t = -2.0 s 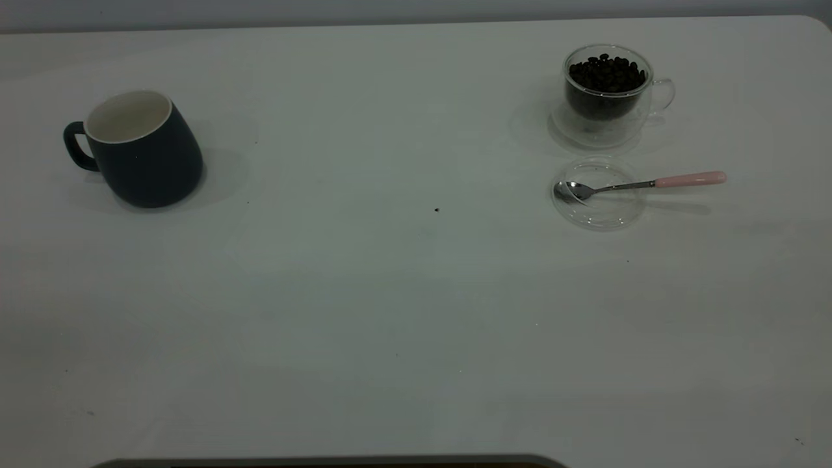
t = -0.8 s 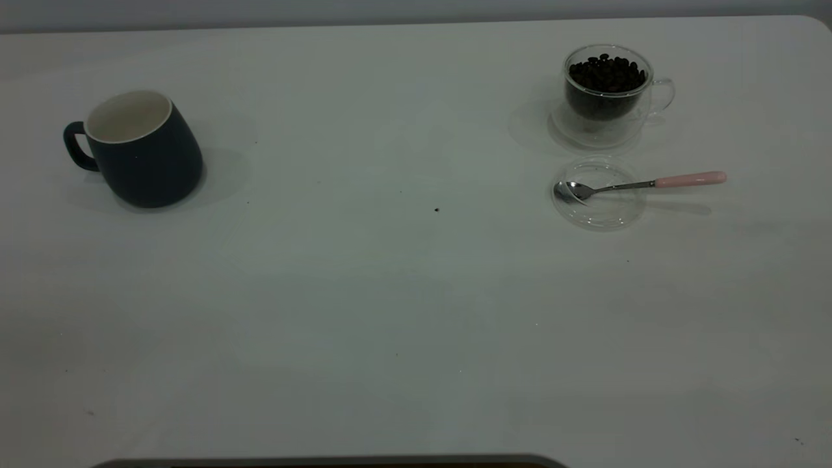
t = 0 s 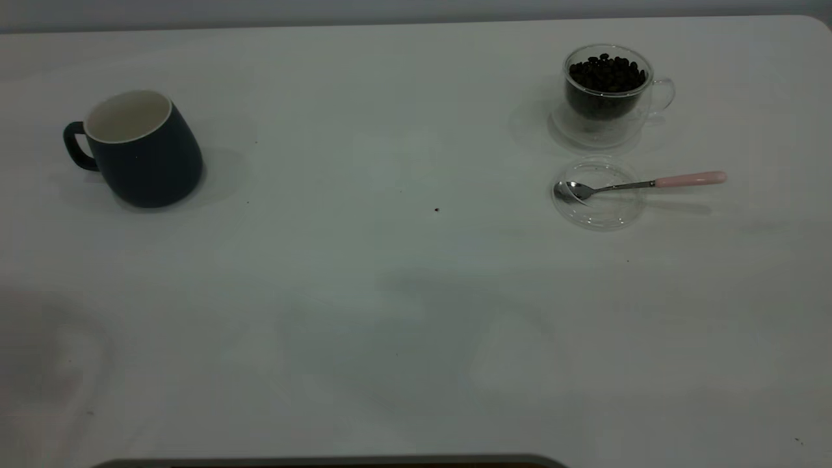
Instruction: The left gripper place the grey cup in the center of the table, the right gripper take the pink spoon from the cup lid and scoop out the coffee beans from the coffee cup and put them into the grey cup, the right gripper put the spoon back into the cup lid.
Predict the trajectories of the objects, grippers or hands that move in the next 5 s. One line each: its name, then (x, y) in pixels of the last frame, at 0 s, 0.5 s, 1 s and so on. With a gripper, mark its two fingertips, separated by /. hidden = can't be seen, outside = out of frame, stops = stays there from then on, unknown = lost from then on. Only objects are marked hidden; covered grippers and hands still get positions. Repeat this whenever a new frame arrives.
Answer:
dark grey cup: (140, 148) (140, 148) (140, 148) (145, 149) (157, 149) (305, 147) (370, 149) stops
robot's left gripper: outside outside outside (12, 63)/outside (108, 102)/(92, 148) (256, 96)/(246, 146) (291, 25)/(296, 82) outside outside outside outside

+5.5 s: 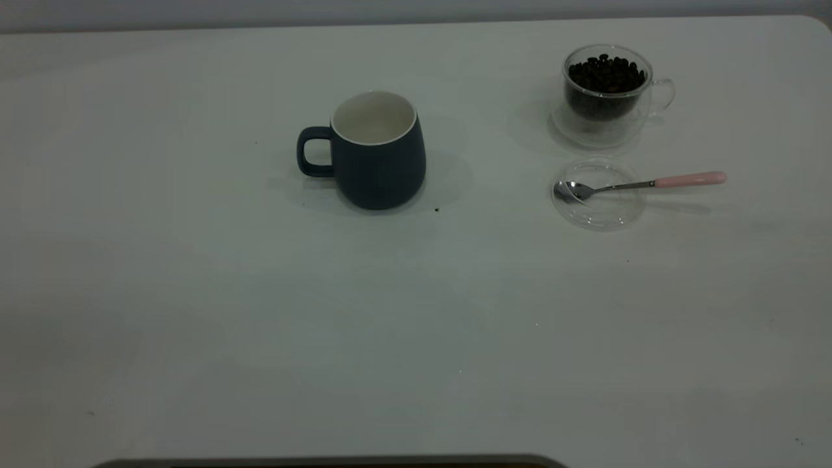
robot's right gripper: outside outside outside outside outside outside (774, 63)/(818, 109) (735, 139)/(770, 180) (714, 162)/(741, 201) (692, 158)/(717, 193) (666, 152)/(689, 186)

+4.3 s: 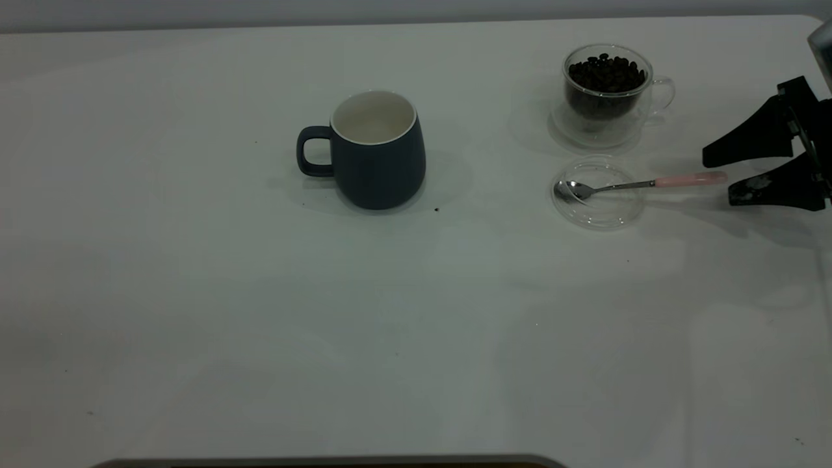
pink-handled spoon: (638, 185) (638, 184) (629, 179) (623, 174) (641, 125) (671, 42) (675, 31) (665, 48) (654, 62) stops
robot's right gripper: (708, 161)/(732, 197) (671, 153)/(696, 188) (667, 152)/(684, 179) (669, 156)/(675, 167) (694, 111)/(698, 118) outside (730, 3)/(737, 5) (708, 22)/(716, 23) (696, 36)/(703, 39) (707, 48)/(712, 55) (703, 51)/(706, 59)

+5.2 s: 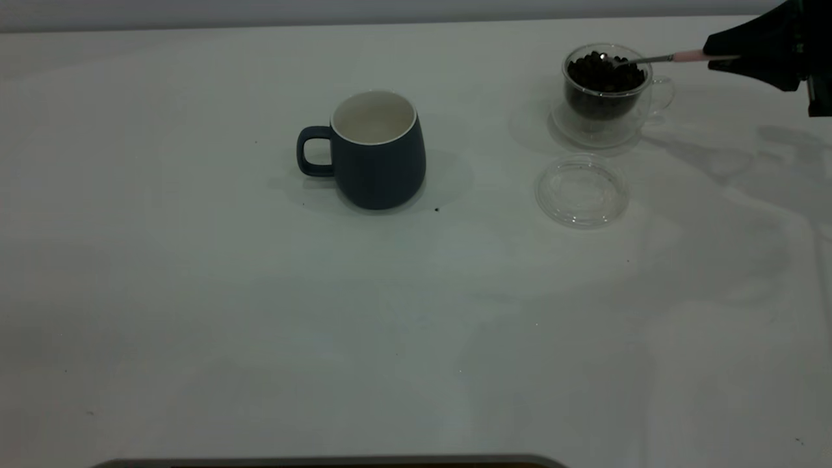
pink-handled spoon: (658, 58) (632, 49) (607, 39) (564, 36) (466, 64) (454, 97) (467, 72) (559, 63) (665, 128) (647, 163) (626, 179)
robot's right gripper: (710, 51)/(712, 60) (732, 29)/(733, 39) (725, 20)/(726, 30) (618, 23)/(619, 34) (518, 48)/(521, 58) (506, 78)/(510, 84) (499, 81)/(504, 82) (628, 18)/(632, 26) (730, 132)/(734, 142) (704, 165)/(708, 174) (676, 171)/(679, 180)

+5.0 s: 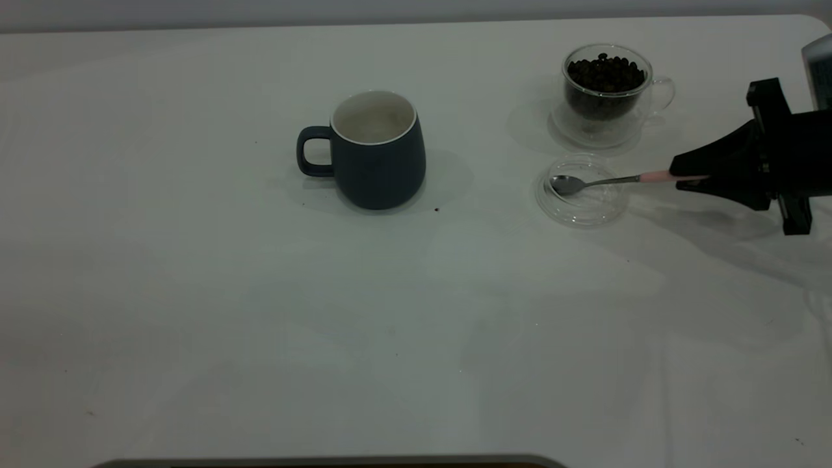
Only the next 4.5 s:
robot's right gripper: (677, 170)/(681, 179) (671, 168)/(675, 178) (667, 157)/(685, 199) (716, 164)/(742, 205) outside outside outside outside outside outside

